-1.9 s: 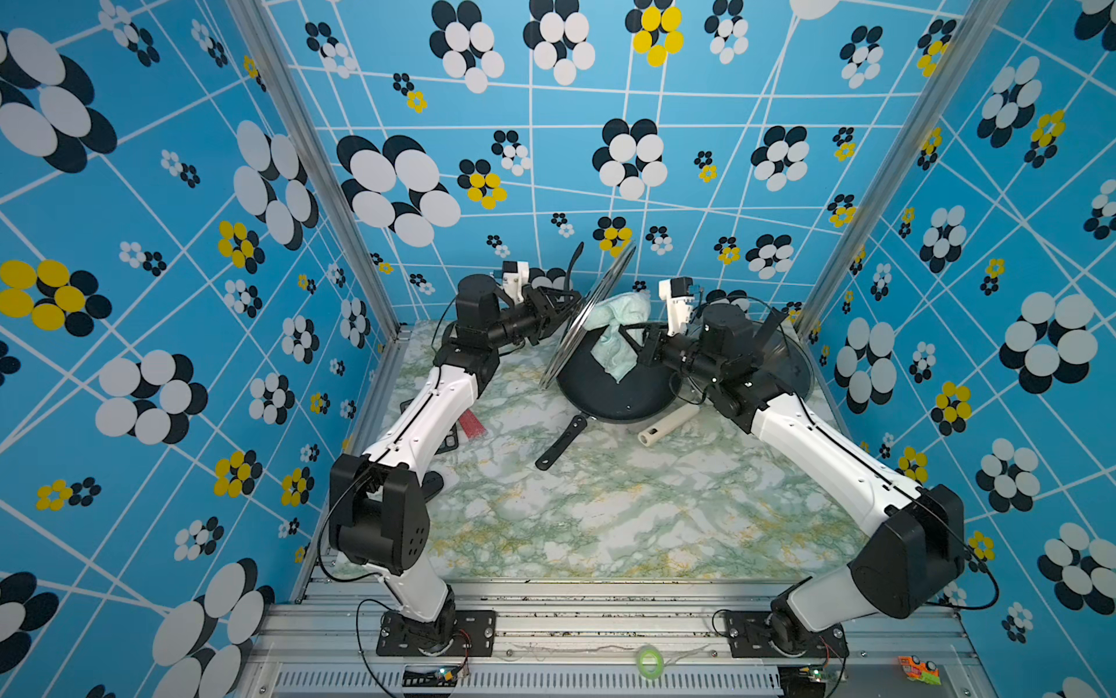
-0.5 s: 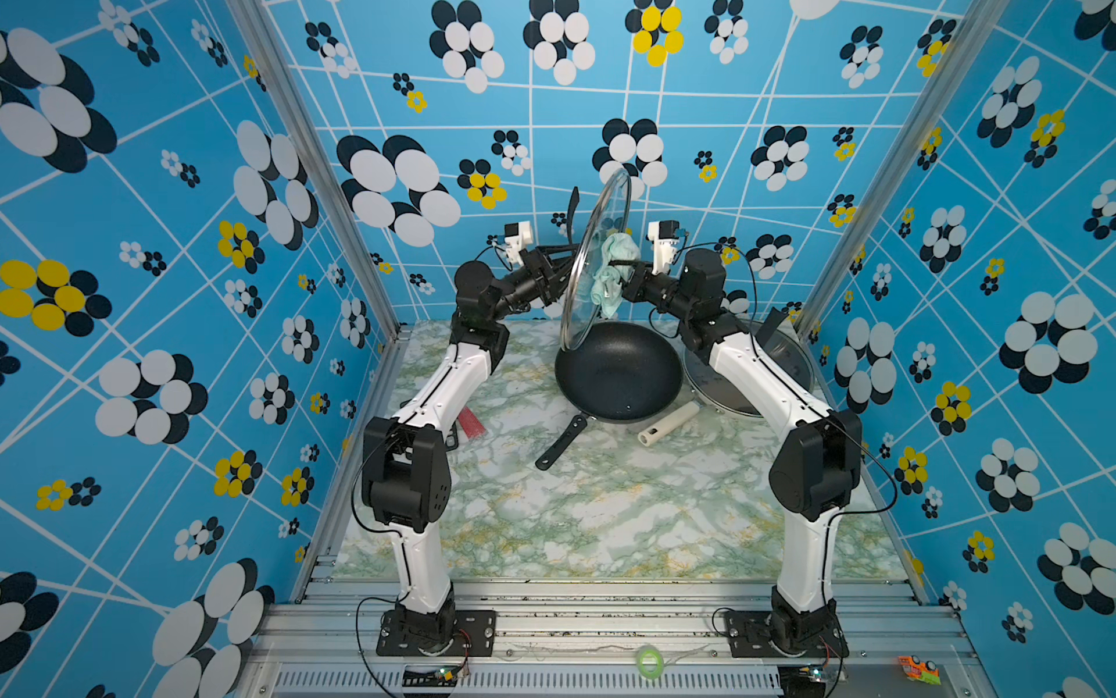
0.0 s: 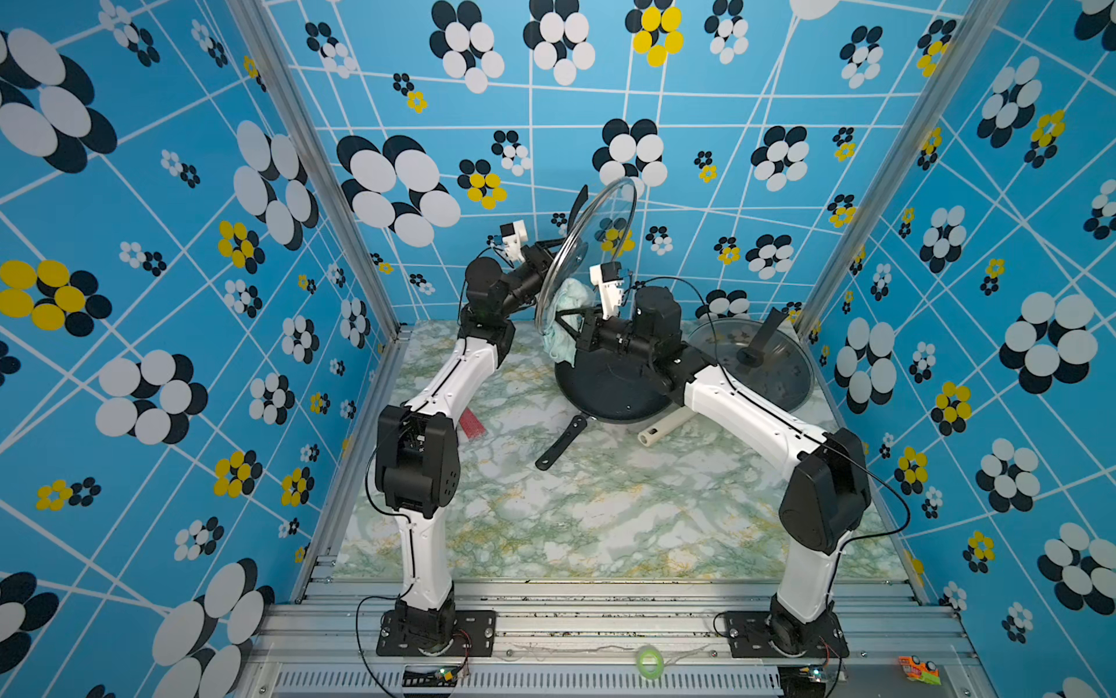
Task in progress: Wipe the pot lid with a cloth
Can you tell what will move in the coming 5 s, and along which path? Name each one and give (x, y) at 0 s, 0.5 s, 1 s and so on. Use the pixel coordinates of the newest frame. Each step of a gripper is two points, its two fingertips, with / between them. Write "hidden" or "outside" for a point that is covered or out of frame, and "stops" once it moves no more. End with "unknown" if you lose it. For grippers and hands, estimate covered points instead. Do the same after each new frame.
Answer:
glass pot lid: (584, 255) (584, 277) (591, 279) (598, 281) (592, 308) (580, 314) (559, 315) (548, 310) (573, 329) (605, 370) (591, 360)
light green cloth: (567, 319) (598, 253) (612, 259) (625, 266) (687, 245) (645, 299) (583, 340) (581, 339) (604, 321) (636, 298) (655, 314)
robot's left gripper: (580, 247)/(579, 237) (579, 271)/(579, 261) (593, 268)/(593, 260) (592, 266)/(593, 258) (583, 292)/(591, 286) (560, 306)/(574, 302) (545, 305)/(559, 300) (523, 304)/(539, 299) (564, 313)/(579, 313) (597, 336)/(612, 341) (588, 331)/(603, 337)
robot's right gripper: (555, 314)/(556, 314) (591, 241)/(592, 240) (617, 243)/(618, 243) (600, 276)/(601, 276) (711, 227)/(713, 227) (604, 316)/(606, 315) (572, 325)/(574, 325) (576, 355)/(578, 355) (595, 309)/(597, 309) (619, 293)/(621, 293) (647, 316)/(649, 316)

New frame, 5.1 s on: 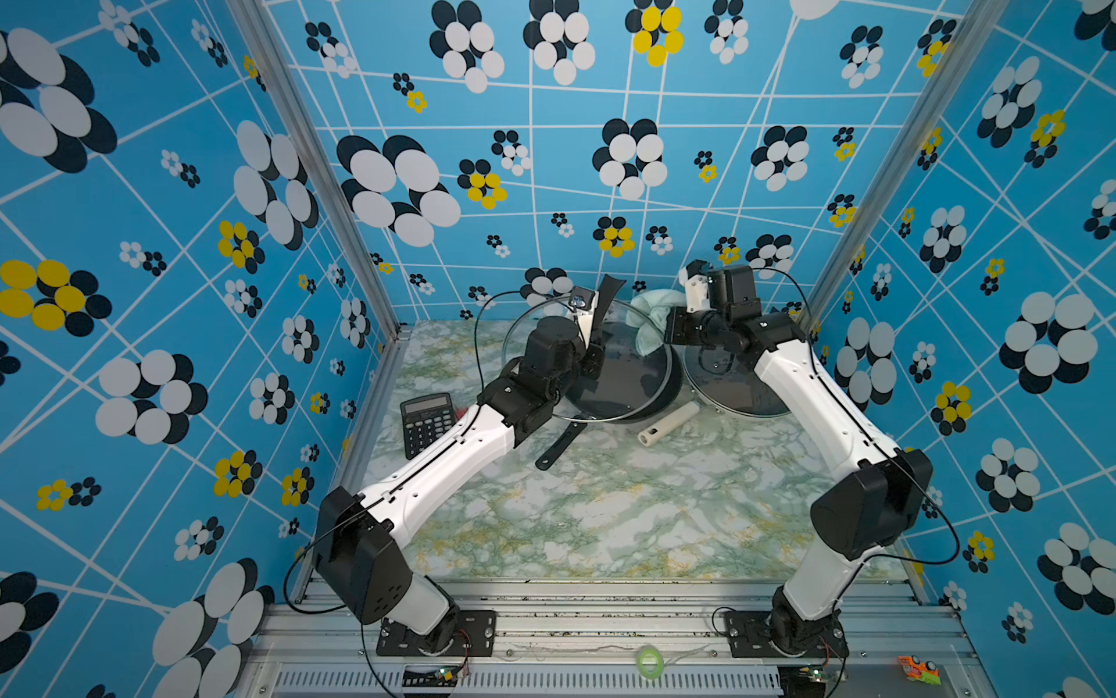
glass pot lid: (588, 358) (581, 332) (598, 337) (597, 338) (592, 340) (597, 335) (626, 387) (638, 417) (642, 418) (635, 412) (603, 396)
light green cloth: (659, 318) (663, 325) (675, 270) (634, 284) (628, 312) (652, 346) (718, 237) (599, 292) (589, 342) (596, 340) (647, 328)
robot's left gripper: (585, 324)/(601, 329) (574, 301)/(590, 305) (589, 304)/(605, 308) (591, 306)/(607, 310) (588, 311)/(604, 317) (591, 300)/(606, 304) (629, 360)/(638, 373) (654, 403)/(656, 420) (658, 404)/(658, 420) (653, 393)/(655, 409) (626, 372)/(631, 387)
robot's right gripper: (658, 325)/(660, 325) (662, 326)/(664, 326) (678, 282)/(680, 282) (622, 297)/(624, 297) (629, 333)/(631, 332) (644, 371)/(646, 371) (711, 246)/(713, 247) (594, 310)/(595, 310) (573, 382)/(574, 381) (613, 355)/(615, 354) (661, 348)/(663, 347)

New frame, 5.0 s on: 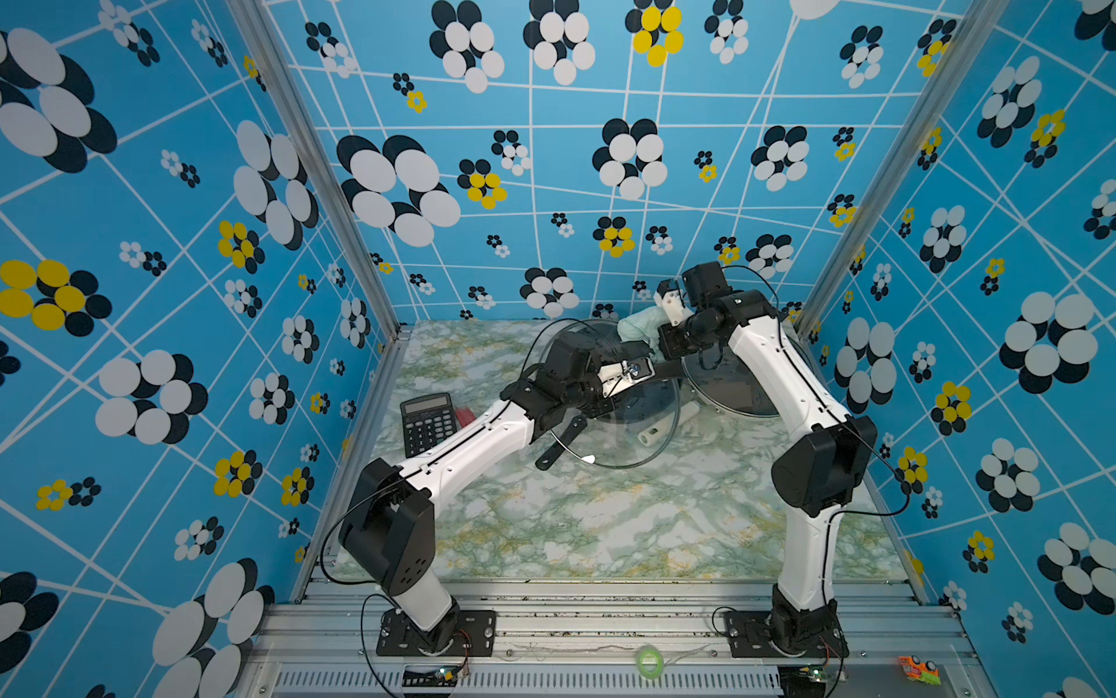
glass pot lid: (603, 396) (591, 359) (600, 344) (610, 361) (618, 371) stops
light green cloth: (647, 328) (708, 286) (764, 311) (786, 331) (778, 336) (772, 330) (728, 377) (708, 443) (713, 473) stops
robot's left gripper: (626, 372)/(631, 387) (592, 334)/(601, 346) (602, 322)/(613, 329) (607, 338)/(618, 344) (620, 347)/(631, 354) (620, 342)/(631, 347) (615, 312)/(650, 329) (552, 276)/(600, 288) (500, 309)/(550, 314) (438, 353)/(485, 344) (422, 438)/(466, 427)
robot's right gripper: (661, 348)/(663, 347) (713, 295)/(716, 295) (764, 322)/(766, 322) (787, 344)/(790, 345) (781, 348)/(784, 349) (776, 339)/(779, 339) (742, 364)/(746, 364) (708, 458)/(725, 462) (680, 437)/(722, 448) (714, 390)/(762, 400) (751, 419)/(798, 436)

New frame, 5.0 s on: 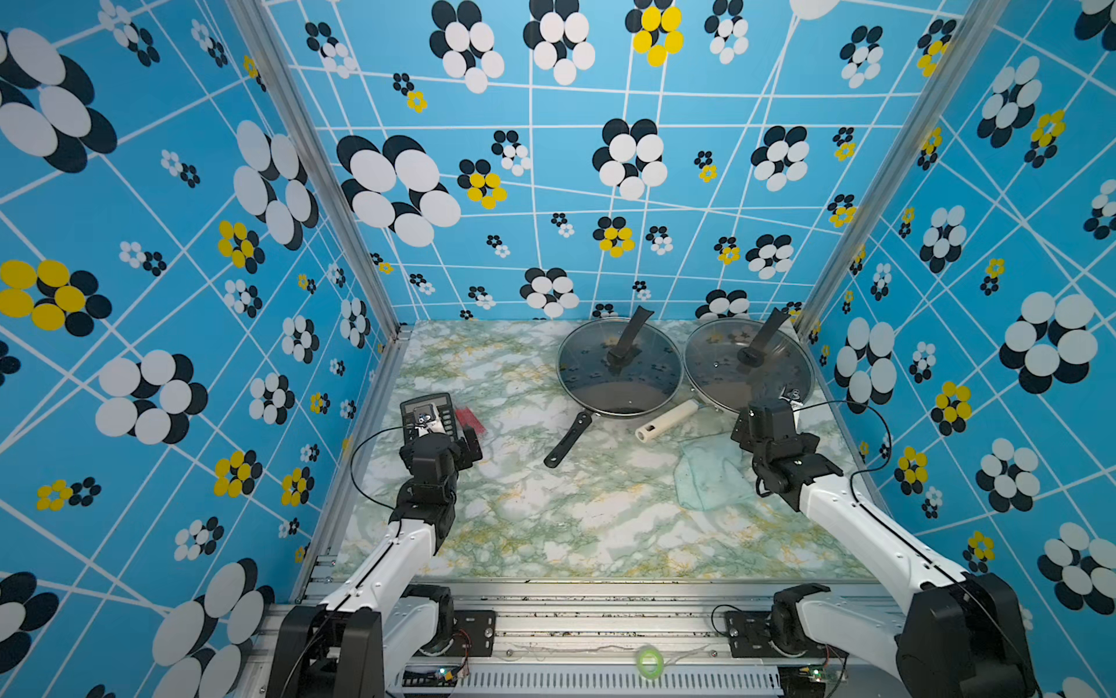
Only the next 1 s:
robot's left gripper: (422, 438)/(466, 427) (437, 434)/(479, 430) (444, 420)/(486, 419)

